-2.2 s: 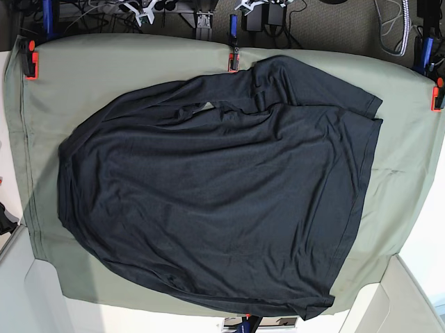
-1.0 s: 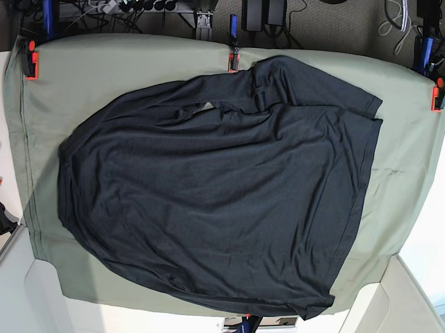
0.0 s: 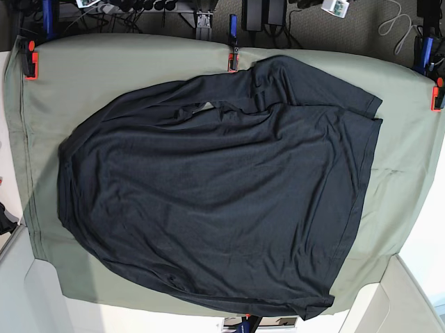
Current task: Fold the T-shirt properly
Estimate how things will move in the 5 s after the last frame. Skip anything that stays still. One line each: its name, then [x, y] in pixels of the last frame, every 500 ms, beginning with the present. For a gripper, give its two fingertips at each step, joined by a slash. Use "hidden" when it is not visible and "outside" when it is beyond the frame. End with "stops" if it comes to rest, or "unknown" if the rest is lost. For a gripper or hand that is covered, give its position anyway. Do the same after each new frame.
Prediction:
dark long-sleeved T-shirt: [225, 187] [225, 187] [225, 187] [225, 187] [225, 187] [225, 187] [227, 186] [226, 190] [223, 196] [222, 200] [222, 200]
robot's left gripper: [296, 9]/[286, 4] [351, 47]/[336, 40] [370, 90]/[349, 78] [391, 113]/[373, 110] [365, 113]/[349, 111] [353, 102]/[352, 102] [378, 95]/[377, 95] [411, 124]/[410, 124] [367, 156]/[365, 155] [387, 145]/[370, 141] [378, 128]/[360, 125]
robot's right gripper: outside/[112, 0] [84, 94]/[62, 97] [76, 120]/[56, 116] [79, 120]/[60, 116] [80, 120]/[60, 116] [91, 133]/[72, 128] [78, 124]/[77, 124] [47, 144]/[47, 144] [54, 166]/[53, 165] [56, 164]/[56, 164] [59, 160]/[58, 160]

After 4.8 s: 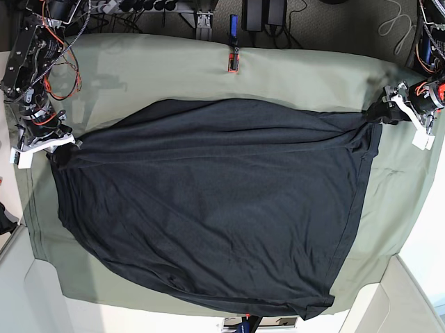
dark long-sleeved T-shirt: [222, 200] [222, 200] [222, 208] [221, 216] [219, 223] [218, 230] stops
robot's left gripper: [380, 123]/[363, 120] [370, 128]/[356, 125] [394, 145]/[393, 145] [378, 166]/[377, 165] [370, 199]/[369, 198] [360, 214]/[359, 213] [364, 211]/[348, 209] [385, 193]/[371, 191] [378, 191]/[363, 188] [365, 192]/[347, 189] [336, 195]/[330, 194]
robot's right gripper: [58, 162]/[57, 162] [58, 160]/[58, 160] [57, 164]/[56, 164] [49, 184]/[49, 184] [56, 194]/[56, 194] [55, 198]/[54, 198] [67, 207]/[54, 198] [50, 179]/[36, 170] [52, 180]/[38, 170] [61, 187]/[49, 177] [70, 187]/[60, 180]

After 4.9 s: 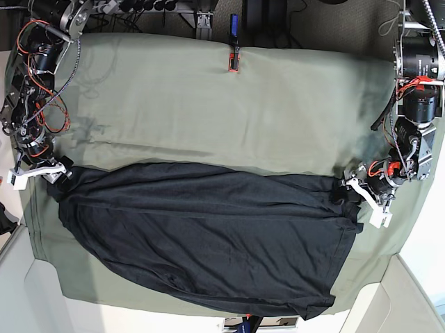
dark long-sleeved T-shirt: [216, 231] [219, 228] [224, 219] [230, 197] [231, 167] [228, 155] [225, 162] stops
robot's left gripper: [341, 196]/[324, 193] [356, 188]/[354, 188] [366, 193]/[364, 192] [391, 169]/[389, 169] [388, 109]/[386, 108] [388, 115]/[386, 114] [388, 118]/[379, 114] stops
robot's right gripper: [65, 188]/[53, 178] [72, 183]/[70, 182] [62, 179]/[61, 178] [54, 144]/[52, 144] [37, 110]/[36, 110] [37, 100]/[36, 100] [32, 119]/[22, 117] [108, 106]/[95, 114] [192, 73]/[181, 88] [193, 93]/[186, 105] [174, 130]/[173, 132]

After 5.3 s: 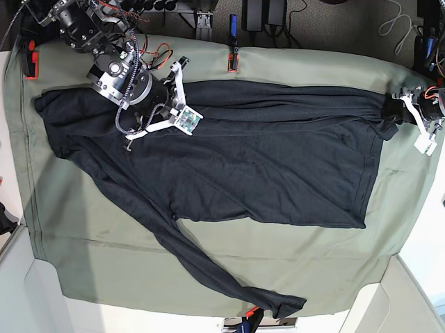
dark long-sleeved T-shirt: [226, 162] [226, 162] [226, 162] [226, 162] [226, 162] [226, 162] [226, 162] [226, 162] [226, 163] [222, 153] [217, 142]
robot's left gripper: [387, 117]/[379, 113] [388, 117]/[377, 112] [384, 113]/[373, 107] [410, 110]/[399, 103] [421, 170]/[409, 164] [401, 189]/[388, 184] [374, 214]/[360, 215] [353, 212]/[340, 213] [370, 229]/[369, 229] [371, 198]/[369, 198] [383, 166]/[382, 165]
robot's right gripper: [177, 134]/[176, 136] [176, 139]/[158, 159] [93, 187]/[68, 194] [68, 196]/[46, 198] [88, 201]/[69, 199] [113, 187]/[95, 186] [114, 183]/[96, 182] [114, 182]/[96, 181] [101, 185]/[100, 185] [97, 180]/[96, 180] [73, 148]/[72, 148]

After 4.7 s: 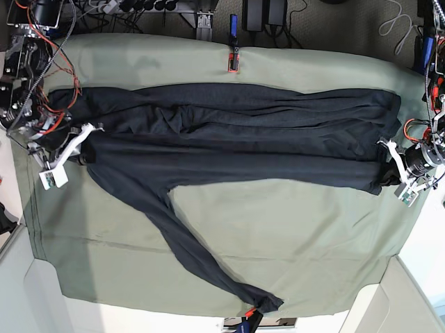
dark long-sleeved T-shirt: [220, 147] [215, 139] [215, 138] [215, 138] [215, 137] [216, 135] [218, 129] stops
robot's left gripper: [377, 182]/[376, 181] [377, 148]/[376, 147] [378, 142]/[366, 130] [393, 161]/[378, 151] [391, 158]/[377, 149] [391, 158]/[376, 149] [382, 171]/[367, 159] [377, 175]/[362, 162] [374, 172]/[359, 159] stops
robot's right gripper: [84, 164]/[83, 164] [73, 145]/[71, 146] [84, 143]/[66, 146] [108, 216]/[89, 217] [167, 208]/[148, 212] [179, 208]/[178, 208] [205, 137]/[203, 138] [195, 215]/[169, 219] [205, 208]/[182, 210] [224, 205]/[202, 208] [240, 195]/[240, 195]

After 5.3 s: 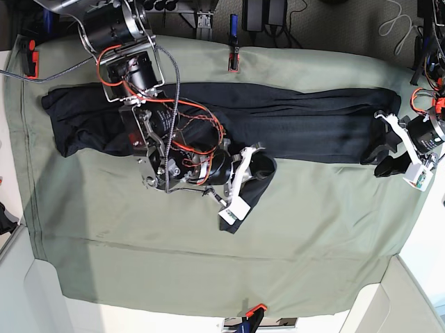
robot's left gripper: [371, 172]/[356, 160] [339, 188]/[323, 173] [265, 201]/[250, 188] [249, 197]/[244, 192] [284, 204]/[283, 203] [345, 143]/[344, 142] [375, 151]/[356, 134] [410, 145]/[393, 143] [399, 131]/[390, 136] [384, 128]/[376, 133] [365, 132]/[357, 135]
robot's right gripper: [265, 175]/[265, 175] [261, 185]/[240, 198] [100, 204]/[80, 203] [77, 185]/[59, 181] [78, 183]/[60, 179] [79, 183]/[61, 180] [79, 183]/[61, 180] [79, 183]/[61, 180] [79, 182]/[61, 179] [80, 181]/[62, 178] [81, 179]/[63, 176]

